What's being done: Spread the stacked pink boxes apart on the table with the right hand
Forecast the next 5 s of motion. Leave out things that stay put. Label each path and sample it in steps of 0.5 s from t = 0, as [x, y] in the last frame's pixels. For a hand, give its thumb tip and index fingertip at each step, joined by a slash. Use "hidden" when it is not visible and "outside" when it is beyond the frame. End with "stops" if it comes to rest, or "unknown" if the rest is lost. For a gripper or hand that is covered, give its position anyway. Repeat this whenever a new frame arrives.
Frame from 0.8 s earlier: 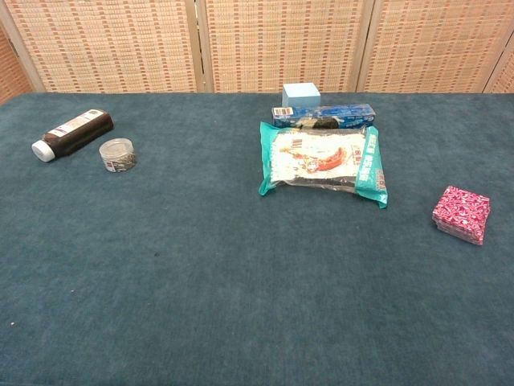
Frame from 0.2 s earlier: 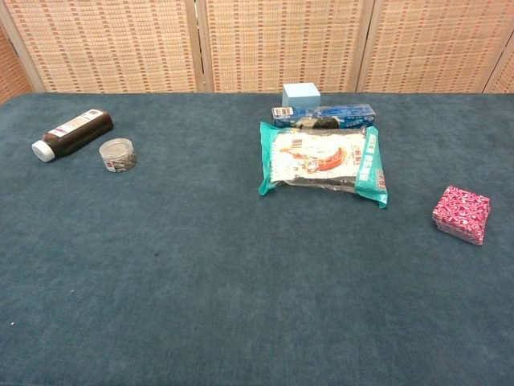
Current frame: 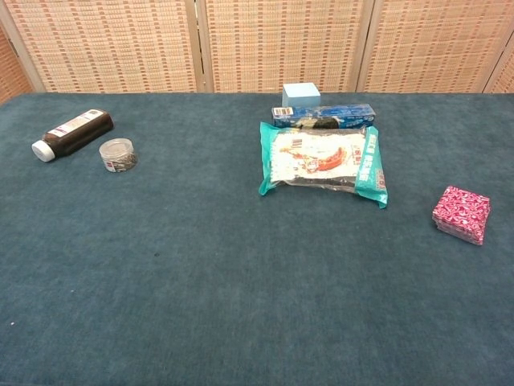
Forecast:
pink patterned box: [462, 210] [462, 210] [462, 210] [462, 210] [462, 210] [462, 210] [463, 210] [464, 206] [445, 218] [399, 249] [376, 263]
right robot hand: outside [512, 189]/[471, 155] [504, 207]/[449, 175] [495, 220]/[432, 190] [486, 223]/[428, 196] [482, 224]/[434, 203] [481, 224]/[436, 204] [483, 221]/[437, 199] [467, 228]/[416, 205] [424, 257]/[365, 232] [429, 252]/[359, 218]

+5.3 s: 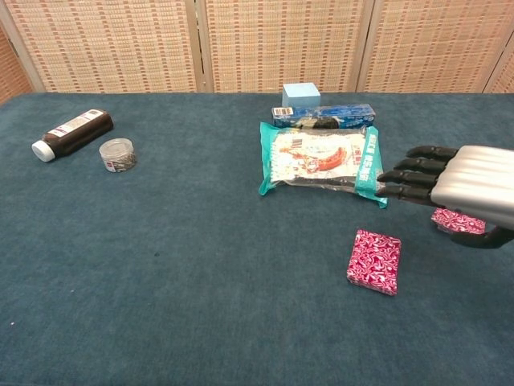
pink patterned box: [462, 216] [462, 216] [462, 216] [462, 216] [464, 216] [465, 215] [467, 213] [467, 210] [462, 215] [470, 283] [464, 279]
right robot hand: [451, 236]/[375, 194] [502, 221]/[430, 179] [493, 232]/[426, 194] [486, 233]/[427, 202] [483, 232]/[434, 209] [482, 231]/[438, 210] [483, 228]/[439, 206] [484, 224]/[439, 201] [482, 231]/[433, 205] [498, 295]/[434, 264] [498, 295]/[407, 251]

